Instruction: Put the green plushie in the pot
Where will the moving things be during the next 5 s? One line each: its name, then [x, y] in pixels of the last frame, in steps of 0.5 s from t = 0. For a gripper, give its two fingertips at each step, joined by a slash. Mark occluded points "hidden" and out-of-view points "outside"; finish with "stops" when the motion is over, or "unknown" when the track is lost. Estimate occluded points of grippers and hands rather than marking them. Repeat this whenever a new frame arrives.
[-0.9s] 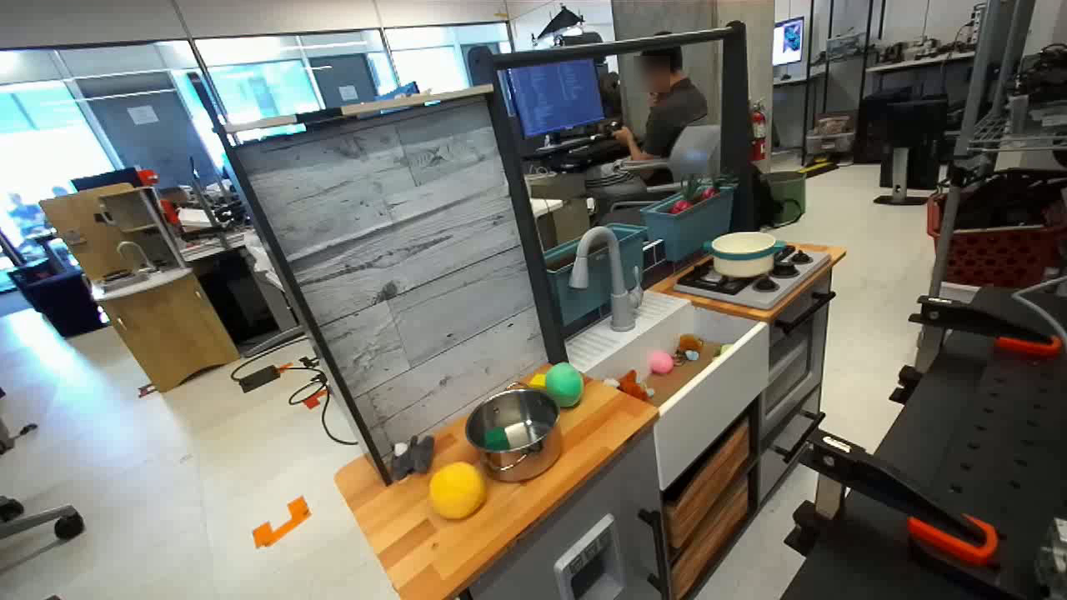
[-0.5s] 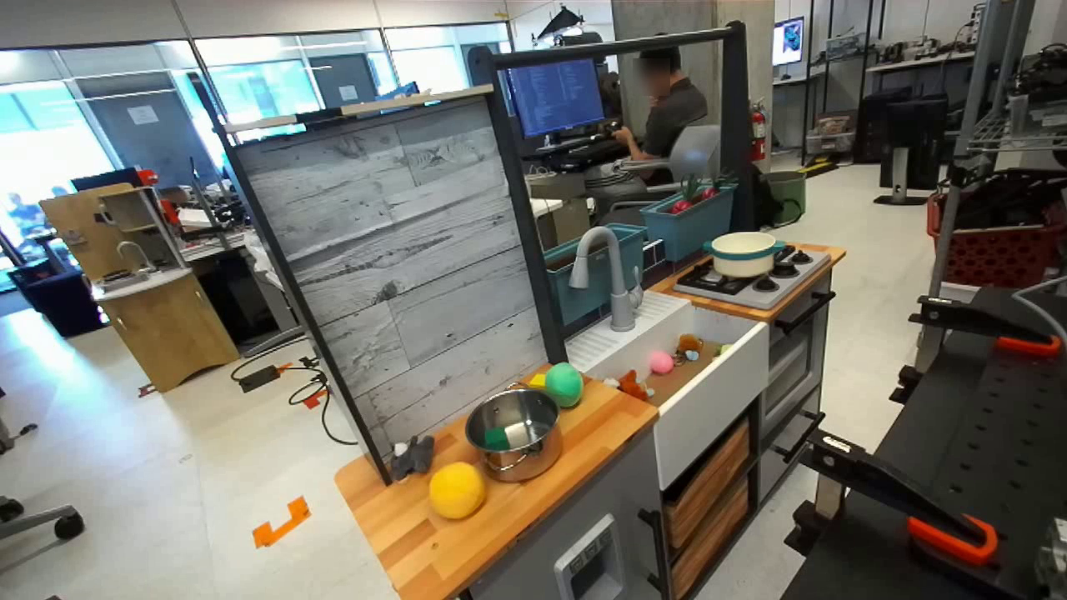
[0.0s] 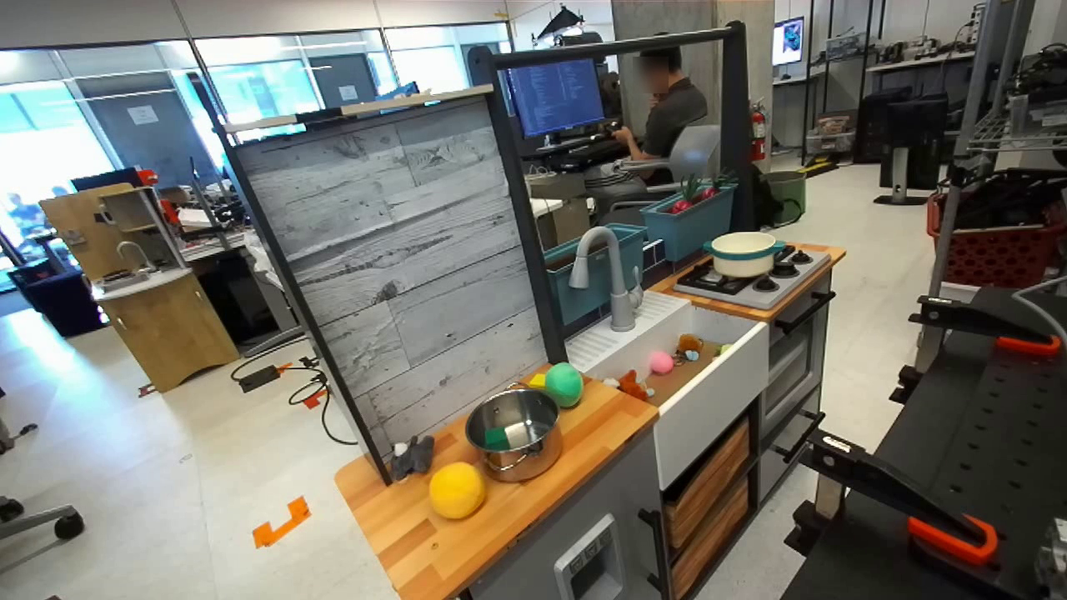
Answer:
robot gripper: outside outside [609, 60]/[700, 70] [567, 140]/[648, 134] [539, 197]/[609, 187] [529, 240]/[595, 231] [524, 284]/[587, 275] [524, 321]/[585, 313] [534, 344]/[595, 336] [545, 367]/[605, 359] [552, 375]/[600, 368]

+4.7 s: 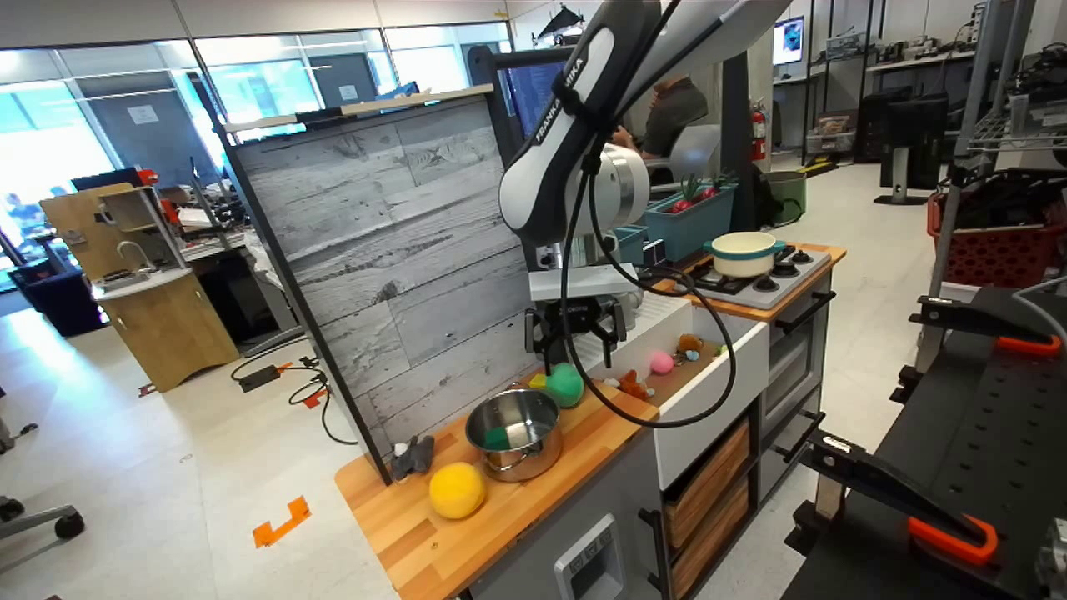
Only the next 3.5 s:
green plush ball: [563, 385] [566, 385] [569, 385] [556, 384] [531, 383] [507, 382] [485, 428] [524, 431]
robot gripper: [549, 375]/[609, 367] [554, 376]/[596, 368] [560, 376]/[584, 369] [546, 376]/[565, 370] [521, 376]/[542, 369] [495, 375]/[520, 368] [487, 395]/[547, 383] [481, 390]/[556, 376]

